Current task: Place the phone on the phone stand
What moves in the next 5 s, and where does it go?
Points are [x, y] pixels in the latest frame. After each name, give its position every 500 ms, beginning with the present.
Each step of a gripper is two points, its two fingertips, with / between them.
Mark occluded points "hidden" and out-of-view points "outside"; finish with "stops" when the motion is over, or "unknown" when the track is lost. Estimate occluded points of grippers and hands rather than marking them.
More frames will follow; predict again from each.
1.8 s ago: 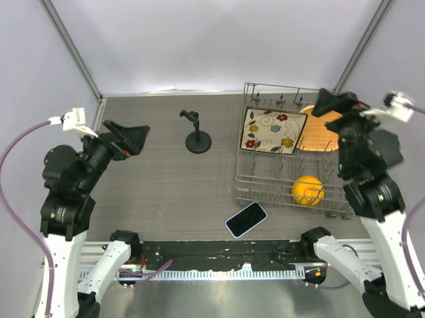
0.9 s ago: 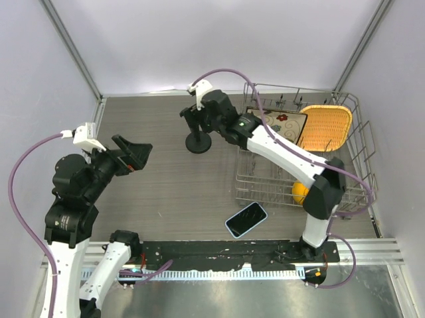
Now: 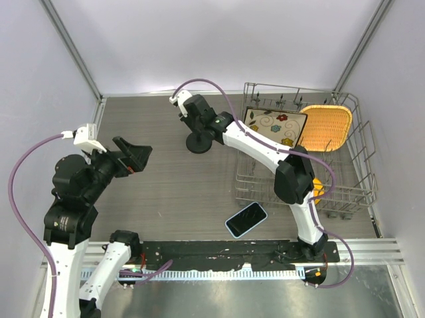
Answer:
black phone stand: [196, 133] [199, 146] [196, 161] [193, 168] [191, 170] [190, 170] [183, 170] [179, 170] stops
robot's left gripper: [129, 151]/[151, 146] [132, 154]/[154, 150] [152, 165]/[170, 162] [169, 160]/[184, 154] [174, 159]/[187, 153] [182, 159]/[189, 155] [177, 162]/[183, 157] [171, 162]/[178, 151] [141, 161]/[159, 148] [134, 170]/[153, 157] [143, 161]/[163, 152]
robot's right gripper: [195, 125]/[199, 121] [199, 140]/[202, 136] [195, 156]/[198, 150] [189, 163]/[190, 158] [201, 166]/[212, 149] [210, 165]/[224, 149] [215, 158]/[232, 147] [221, 150]/[240, 146] [167, 186]/[183, 171] [217, 230]/[234, 218] [217, 221]/[239, 221]

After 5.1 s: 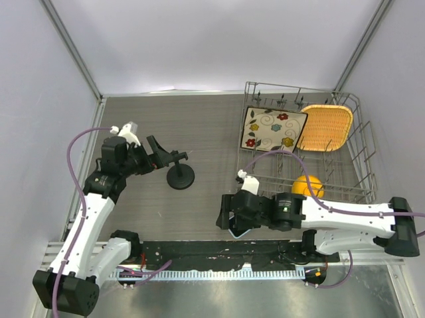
phone in light blue case: [246, 220] [246, 220] [246, 220] [246, 220] [246, 220] [246, 220] [246, 220] [245, 220] [235, 222] [220, 221] [221, 221]
robot's left gripper: [154, 162]/[172, 156] [182, 153]/[197, 158] [221, 199]/[237, 219] [228, 213]/[243, 235] [227, 218]/[242, 238] [229, 218]/[244, 237] [227, 216]/[243, 235] [231, 215]/[245, 233] [221, 219]/[234, 233] [206, 218]/[220, 231] [208, 212]/[226, 228]
robot's right gripper: [218, 222]/[239, 221] [196, 223]/[205, 207] [276, 137]/[297, 136] [302, 141]/[320, 142] [292, 143]/[312, 143] [284, 145]/[305, 144] stops

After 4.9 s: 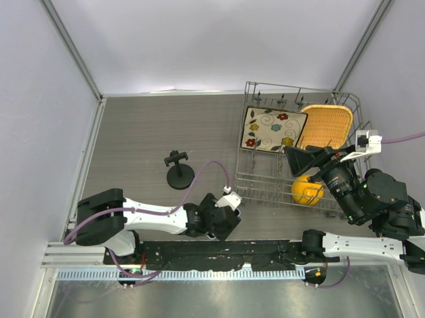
phone in light blue case: [220, 221] [222, 220] [224, 221] [213, 221] [200, 214] [191, 190] [193, 179] [196, 175] [199, 173] [210, 168] [207, 180]
robot's left gripper: [207, 212]/[225, 228] [215, 212]/[232, 228] [218, 213]/[233, 226] [207, 214]/[221, 228] [193, 205]/[211, 216] [178, 182]/[199, 188] [184, 171]/[205, 178] [187, 169]/[209, 177] [188, 167]/[209, 174] [190, 164]/[212, 172] [201, 168]/[214, 178]
robot's right gripper: [282, 146]/[304, 145] [282, 147]/[303, 145] [282, 147]/[303, 145] [282, 146]/[303, 145] [279, 147]/[300, 146] [237, 159]/[260, 153] [208, 156]/[224, 153] [204, 160]/[213, 159] [207, 164]/[208, 163] [220, 156]/[222, 155] [216, 168]/[216, 166]

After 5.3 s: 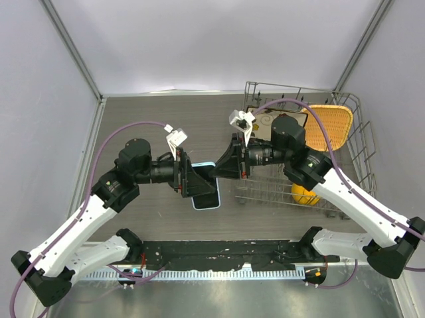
phone in light blue case: [205, 186] [204, 186] [199, 180] [194, 174] [197, 178] [200, 185] [201, 189] [188, 182] [159, 171] [122, 170] [128, 174]
robot's left gripper: [208, 180]/[214, 189] [210, 185]/[212, 189] [206, 180]/[207, 182] [201, 170]/[202, 171] [200, 168]/[204, 174] [201, 174]/[202, 178] [200, 179]/[201, 184] [199, 175]/[200, 177] [155, 159]/[158, 160] [119, 160]/[122, 160] [126, 163]/[129, 163]
robot's right gripper: [210, 172]/[210, 170] [208, 171]/[208, 169] [207, 173]/[208, 162] [202, 191]/[202, 179] [203, 193]/[203, 191] [205, 197]/[205, 195] [205, 200]/[205, 198] [203, 197]/[203, 194] [202, 171]/[211, 160] [185, 158]/[197, 150] [185, 160]/[193, 155]

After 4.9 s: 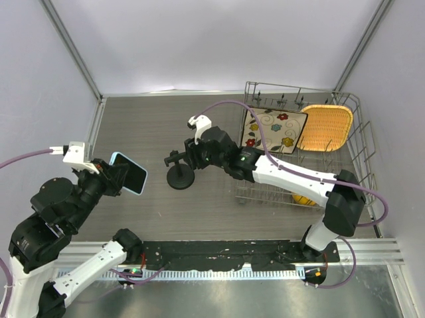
black phone stand: [179, 170] [179, 170] [179, 169] [180, 175] [182, 181] [183, 185] [185, 186] [188, 175] [192, 161] [195, 159] [205, 171]
phone in light blue case: [128, 174] [130, 174] [143, 176] [165, 174] [189, 171] [204, 168] [203, 168] [198, 160] [190, 152] [193, 149] [198, 154]
robot's left gripper: [126, 163]/[129, 163] [128, 164]/[131, 164] [141, 165]/[144, 166] [173, 173]/[175, 174] [208, 171]/[209, 173] [209, 160]/[210, 163] [208, 161]/[209, 164] [204, 158]/[205, 161] [193, 147]/[195, 150] [190, 138]/[193, 141] [197, 145]/[200, 148]
robot's right gripper: [185, 159]/[193, 154] [185, 160]/[191, 156] [186, 156]/[188, 155] [188, 157]/[189, 156] [191, 158]/[192, 157] [191, 160]/[191, 159] [191, 164]/[192, 163] [193, 161]/[193, 160] [198, 144]/[199, 143] [203, 141]/[204, 141] [209, 152]/[211, 151]

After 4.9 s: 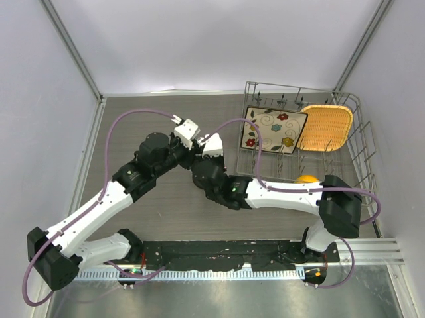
black phone stand: [205, 170] [206, 173] [205, 179] [179, 153] [189, 168] [197, 178] [199, 182] [199, 183] [202, 180] [200, 182] [198, 183]
phone in light blue case: [198, 154] [198, 155] [199, 160] [179, 145] [186, 156] [190, 165] [190, 169] [190, 170] [191, 167] stops
robot's left gripper: [197, 145]/[200, 147] [199, 147]/[202, 149] [200, 151]/[203, 153] [184, 132]/[187, 133] [190, 146]/[192, 148] [195, 159]/[196, 162] [194, 162]/[196, 165] [194, 162]/[195, 165] [194, 159]/[196, 162] stops
robot's right gripper: [209, 151]/[211, 151] [209, 154]/[211, 153] [209, 160]/[211, 159] [182, 180]/[190, 173] [202, 166]/[209, 155] [201, 168]/[204, 155] [196, 171]/[197, 159] [198, 173]/[199, 160] [199, 171]/[200, 161] [197, 170]/[198, 163] [196, 171]/[201, 166]

